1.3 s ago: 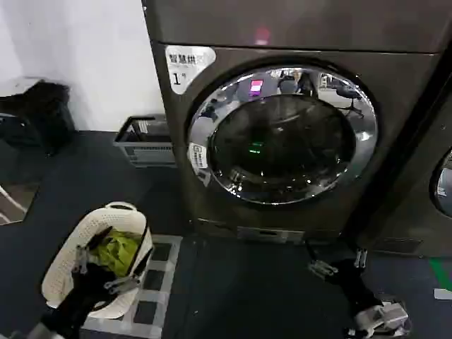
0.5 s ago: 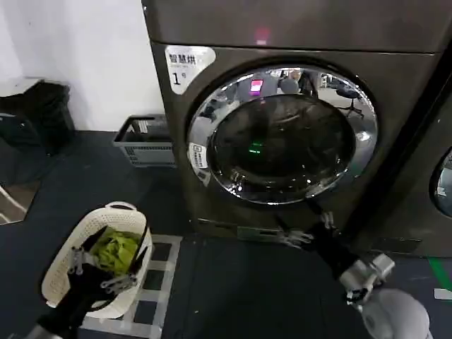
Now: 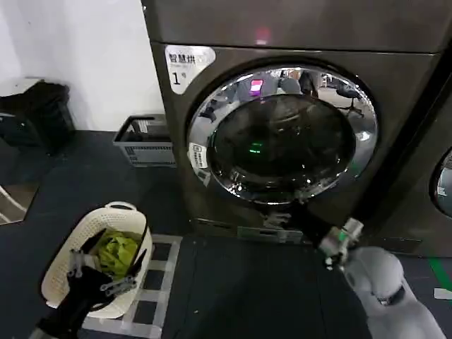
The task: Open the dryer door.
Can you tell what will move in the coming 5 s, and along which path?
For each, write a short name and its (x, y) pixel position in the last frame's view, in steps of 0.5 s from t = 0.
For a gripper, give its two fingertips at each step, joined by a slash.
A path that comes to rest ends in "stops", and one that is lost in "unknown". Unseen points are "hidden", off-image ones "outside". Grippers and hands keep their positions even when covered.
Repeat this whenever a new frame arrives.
round chrome-rimmed dryer door: (283, 136) (283, 136) (283, 136) (283, 136) (282, 139) (282, 143) (281, 149) (282, 157) (286, 166) (287, 168) (293, 174)
left gripper: (105, 228)/(146, 249) (106, 228)/(148, 249) (107, 229)/(149, 249) (108, 228)/(150, 248) (105, 224)/(145, 243) (102, 220)/(141, 238) (103, 204)/(137, 220) (107, 185)/(137, 198) (126, 165)/(153, 180) (163, 171)/(184, 193) (197, 183)/(211, 212)
right gripper: (251, 203)/(285, 184) (227, 193)/(259, 171) (203, 183)/(232, 158) (184, 177)/(211, 150) (186, 187)/(211, 160) (189, 198)/(211, 170) (196, 214)/(216, 177) (209, 232)/(224, 187) (228, 252)/(235, 206) (258, 255)/(266, 211) (276, 257)/(285, 214)

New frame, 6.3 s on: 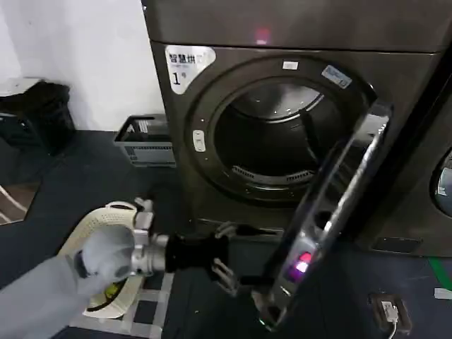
round chrome-rimmed dryer door: (325, 210) (364, 228) (402, 235) (428, 235) (432, 234) (435, 233) stops
left gripper: (277, 232)/(272, 281) (304, 260)/(311, 314) (351, 282)/(350, 338) (386, 287)/(378, 338) (391, 277)/(390, 332) (397, 268)/(402, 325) (393, 257)/(403, 316) (352, 244)/(362, 302) (303, 228)/(310, 282) (246, 213)/(251, 260) (185, 219)/(191, 261)

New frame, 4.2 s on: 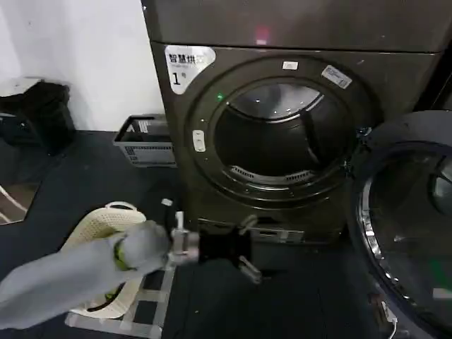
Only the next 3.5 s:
left gripper: (281, 221)/(286, 272) (222, 208)/(227, 251) (160, 227)/(167, 267) (138, 236)/(137, 274) (117, 245)/(108, 282) (96, 254)/(79, 290) (92, 253)/(75, 289) (88, 252)/(70, 288)

